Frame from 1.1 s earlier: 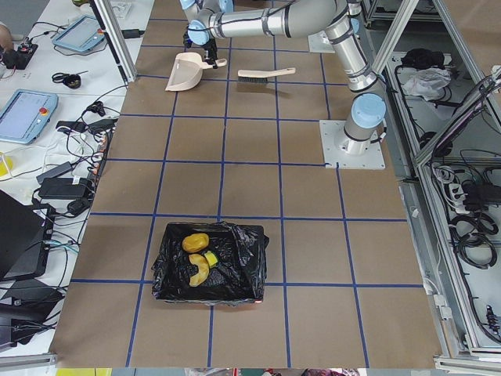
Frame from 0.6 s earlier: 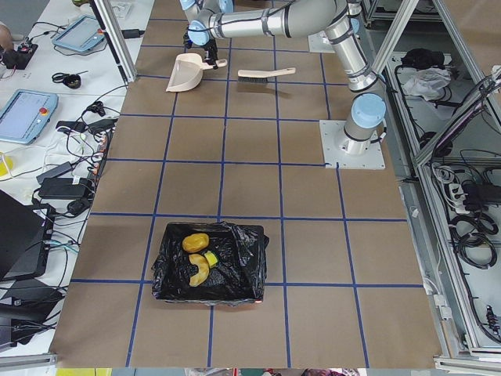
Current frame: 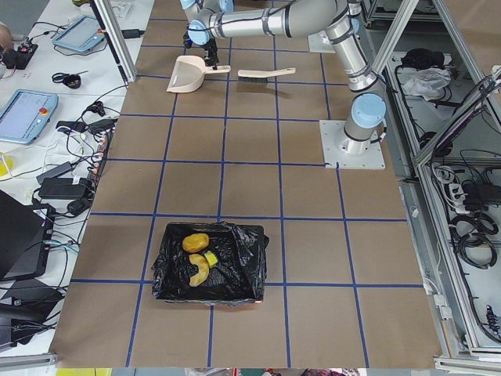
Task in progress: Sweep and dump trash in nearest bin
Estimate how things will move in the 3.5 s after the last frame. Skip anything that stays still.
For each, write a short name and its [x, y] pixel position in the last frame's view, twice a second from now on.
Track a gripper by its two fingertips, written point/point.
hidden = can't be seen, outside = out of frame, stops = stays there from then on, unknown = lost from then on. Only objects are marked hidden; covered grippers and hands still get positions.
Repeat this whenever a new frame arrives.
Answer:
robot's left gripper: [216, 69]/[218, 64] [215, 66]/[217, 56] [210, 59]/[213, 46] [208, 64]/[210, 50] [220, 63]/[221, 49] [236, 56]/[237, 42] [241, 66]/[242, 51] [242, 61]/[244, 46]

